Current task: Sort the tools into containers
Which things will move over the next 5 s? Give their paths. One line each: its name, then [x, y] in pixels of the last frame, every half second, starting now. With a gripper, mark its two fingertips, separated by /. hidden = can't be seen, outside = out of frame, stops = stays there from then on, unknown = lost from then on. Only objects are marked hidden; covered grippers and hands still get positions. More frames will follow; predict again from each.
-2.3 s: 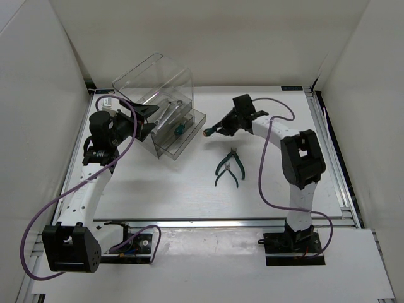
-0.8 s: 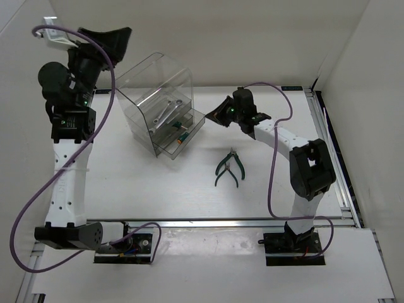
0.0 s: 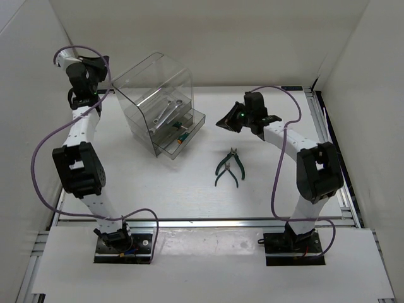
clear plastic drawer organizer: [155, 103] [155, 103] [164, 106] [175, 110] stops
clear plastic drawer: [162, 131] [162, 131] [169, 133] [179, 137] [181, 138] [181, 138] [181, 138] [181, 138] [186, 139] [195, 144] [201, 147]
robot's left gripper: [107, 58]/[107, 57] [134, 84]/[135, 82] [160, 103]/[161, 101] [168, 107]/[169, 105] [169, 109]/[170, 107] [169, 109]/[170, 108] [169, 110]/[170, 108] [168, 111]/[169, 109] [168, 112]/[169, 110] [162, 110]/[163, 108] [161, 113]/[162, 111]
robot's right gripper: [216, 124]/[216, 124] [203, 137]/[203, 137] [185, 129]/[185, 129] [193, 135]/[194, 137] [198, 134]/[200, 137] [198, 135]/[201, 138] [198, 138]/[200, 142] [198, 138]/[198, 138] [199, 138]/[199, 138] [213, 143]/[213, 143] [219, 150]/[220, 151]

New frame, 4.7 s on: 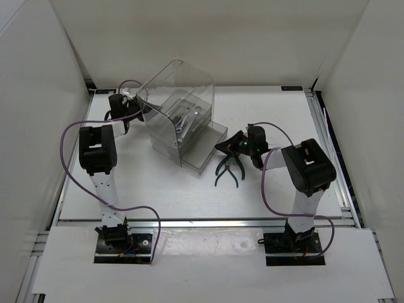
small green-handled pliers: [227, 175] [227, 175] [227, 175] [227, 175] [231, 176] [218, 154] [207, 151] [205, 152] stops
robot's left gripper: [160, 110]/[161, 108] [161, 115]/[162, 113] [160, 125]/[160, 122] [158, 129]/[159, 125] [158, 130]/[159, 125] stops
robot's right gripper: [216, 146]/[216, 146] [222, 147]/[224, 150] [230, 175]/[235, 174] [234, 181]/[239, 180] [239, 183]/[239, 183] [232, 154]/[232, 154] [210, 147]/[213, 147] [231, 147]/[240, 148] [215, 150]/[223, 150] [208, 150]/[216, 148] [213, 151]/[213, 151]

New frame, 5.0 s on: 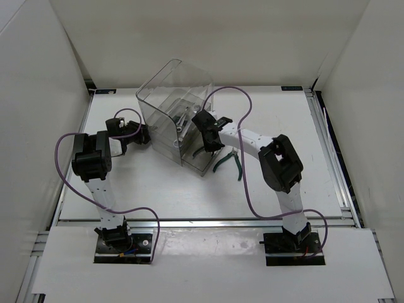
large green-handled cutting pliers: [229, 163] [229, 163] [229, 163] [229, 161] [220, 155] [211, 149] [205, 145] [205, 145] [205, 145] [205, 146] [202, 148]
robot's right gripper: [213, 150]/[213, 150] [208, 147]/[218, 146] [237, 150]/[247, 152] [242, 170]/[242, 170] [245, 149]/[246, 149] [220, 146]/[222, 146] [219, 126]/[223, 126] [211, 147]/[212, 147] [208, 150]/[210, 150] [212, 138]/[219, 138] [211, 149]/[213, 149]

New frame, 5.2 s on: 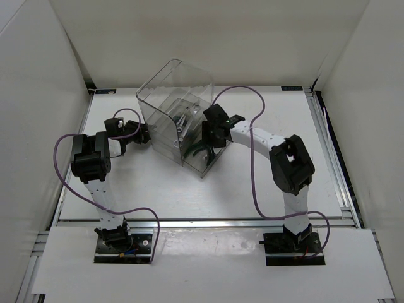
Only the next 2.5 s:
clear plastic drawer: [202, 148] [202, 147] [201, 147] [183, 137] stops
robot's left gripper: [156, 132]/[156, 126] [156, 131]/[156, 125] [156, 132]/[156, 124] [157, 132]/[157, 124] [155, 134]/[156, 123] [113, 128]/[122, 118]
robot's right gripper: [203, 146]/[214, 147] [228, 137]/[228, 137] [218, 158]/[218, 158] [196, 142]/[196, 142] [225, 135]/[229, 140] [254, 150]/[266, 165]

